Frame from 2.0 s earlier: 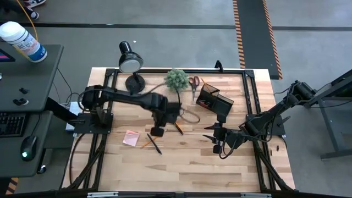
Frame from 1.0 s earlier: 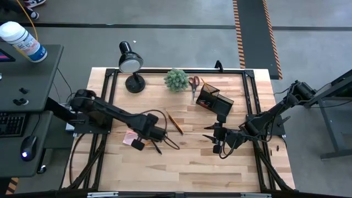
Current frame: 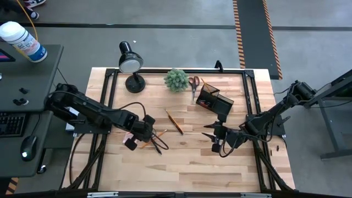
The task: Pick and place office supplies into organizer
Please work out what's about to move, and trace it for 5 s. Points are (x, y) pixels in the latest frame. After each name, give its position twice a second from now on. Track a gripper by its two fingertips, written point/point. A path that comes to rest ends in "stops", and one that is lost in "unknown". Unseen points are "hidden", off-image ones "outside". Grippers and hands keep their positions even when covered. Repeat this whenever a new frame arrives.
black pen: (155, 144) (155, 144) (155, 144) (155, 144) (155, 144) (155, 144) (155, 144) (155, 144) (155, 144) (156, 141) (161, 132)
robot's left gripper: (147, 137)/(147, 137) (150, 136)/(149, 138) (153, 135)/(149, 139) (151, 135)/(147, 138) (151, 134)/(148, 138) (151, 135)/(148, 138) (152, 135)/(149, 138) (152, 135)/(149, 139) (151, 135)/(148, 139) (148, 137)/(148, 137) (149, 128)/(149, 128)

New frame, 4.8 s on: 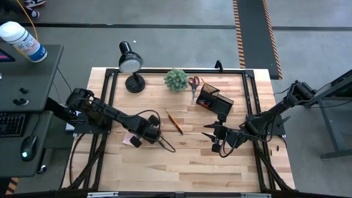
black pen: (157, 140) (167, 121) (176, 101) (188, 89) (203, 91) (206, 88) (206, 91) (205, 91) stops
robot's left gripper: (149, 133)/(149, 133) (153, 126)/(153, 126) (170, 99)/(170, 99) (179, 74)/(179, 74) (197, 76)/(197, 76) (200, 70)/(200, 70) (207, 71)/(207, 71) (206, 74)/(206, 74) (206, 76)/(204, 75) (207, 72)/(205, 72) (191, 52)/(190, 53)
robot's right gripper: (201, 133)/(203, 127) (201, 134)/(202, 129) (202, 141)/(202, 135) (203, 145)/(203, 139) stops

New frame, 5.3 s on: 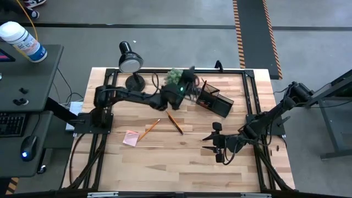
robot's left gripper: (194, 65)/(194, 65) (177, 93)/(177, 93) (161, 126)/(161, 126) (156, 134)/(156, 134) (159, 125)/(159, 125) (158, 119)/(159, 121) (159, 116)/(162, 119) (159, 117)/(161, 120) (159, 118)/(161, 120) (158, 119)/(161, 121) (161, 121)/(161, 121)
robot's right gripper: (202, 147)/(202, 141) (200, 144)/(200, 139) (188, 138)/(189, 132) (182, 136)/(183, 131) (178, 136)/(179, 131) stops

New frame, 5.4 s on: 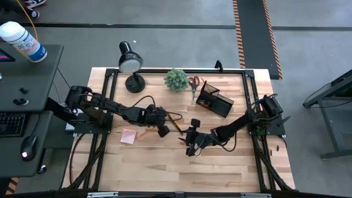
orange pencil: (149, 129) (163, 116) (177, 104) (193, 94) (203, 89) (209, 87) (209, 87) (208, 90) (208, 93) stops
robot's left gripper: (166, 121)/(166, 121) (174, 110)/(174, 110) (188, 95)/(188, 95) (194, 91)/(194, 91) (206, 84)/(206, 84) (214, 79)/(214, 79) (215, 76)/(215, 76) (215, 76)/(215, 78) (216, 81)/(215, 84) (212, 107)/(211, 107) (186, 117)/(186, 117)
robot's right gripper: (178, 138)/(179, 133) (178, 140)/(179, 135) (194, 134)/(196, 129) (204, 131)/(207, 126) stops

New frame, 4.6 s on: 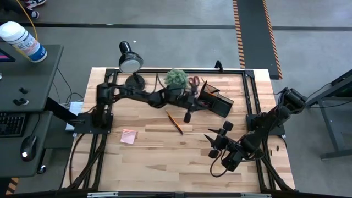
robot's left gripper: (207, 109)/(207, 109) (182, 117)/(182, 117) (169, 114)/(168, 114) (166, 113)/(166, 113) (170, 111)/(169, 111) (166, 111)/(166, 111) (165, 108)/(165, 109) stops

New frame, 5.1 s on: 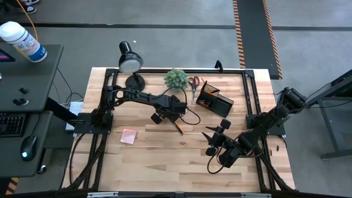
robot's left gripper: (167, 109)/(164, 111) (165, 110)/(164, 111) (162, 110)/(162, 110) (166, 106)/(166, 106) (165, 109)/(164, 109) (158, 110)/(158, 110) (159, 111)/(159, 111) stops

